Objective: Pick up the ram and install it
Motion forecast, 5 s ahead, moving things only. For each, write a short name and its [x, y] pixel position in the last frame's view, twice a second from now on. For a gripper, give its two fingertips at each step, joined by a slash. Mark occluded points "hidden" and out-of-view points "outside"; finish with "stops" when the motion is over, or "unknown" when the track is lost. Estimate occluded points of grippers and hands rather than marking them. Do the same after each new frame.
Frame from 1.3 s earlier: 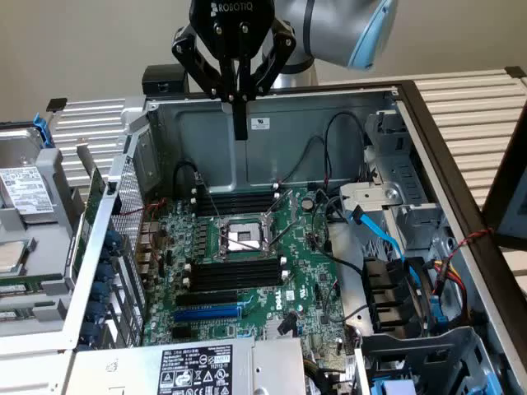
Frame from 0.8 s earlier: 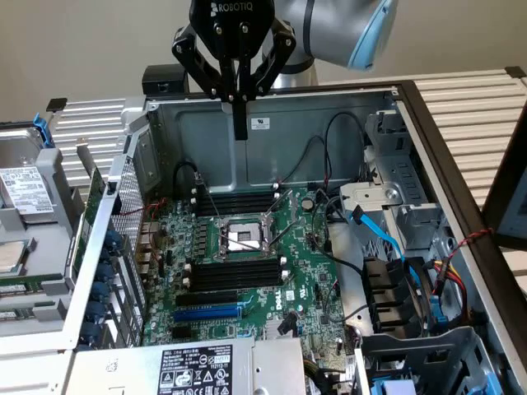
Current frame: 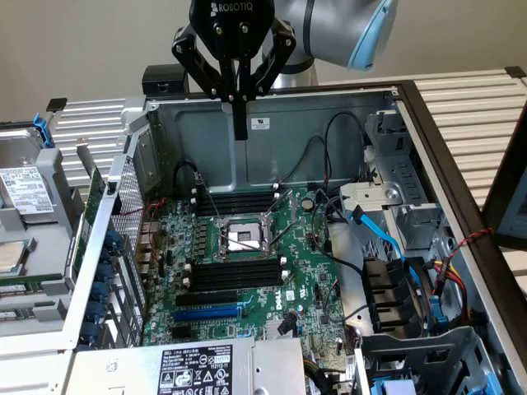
black Robotiq gripper: [238, 139]/[245, 139] [224, 140]/[231, 140] [210, 141]/[217, 141] [197, 143]/[203, 143] [179, 144]/[186, 144] [160, 146]/[166, 146] [139, 148]/[146, 147] [119, 149]/[126, 149] [98, 151]/[105, 150] [77, 153]/[85, 152] [58, 156]/[65, 155]

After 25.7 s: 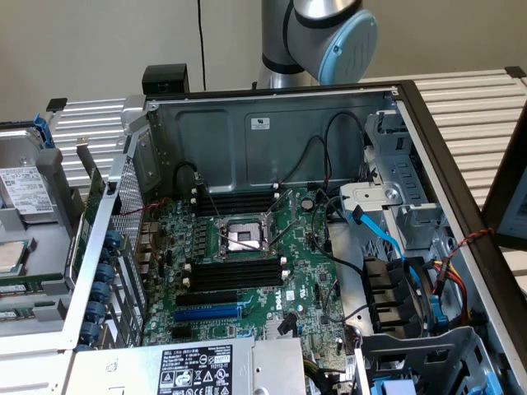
black Robotiq gripper: outside outside outside outside outside outside outside outside [0, 266]/[2, 242] [1, 274]/[4, 249] [1, 282]/[7, 255]

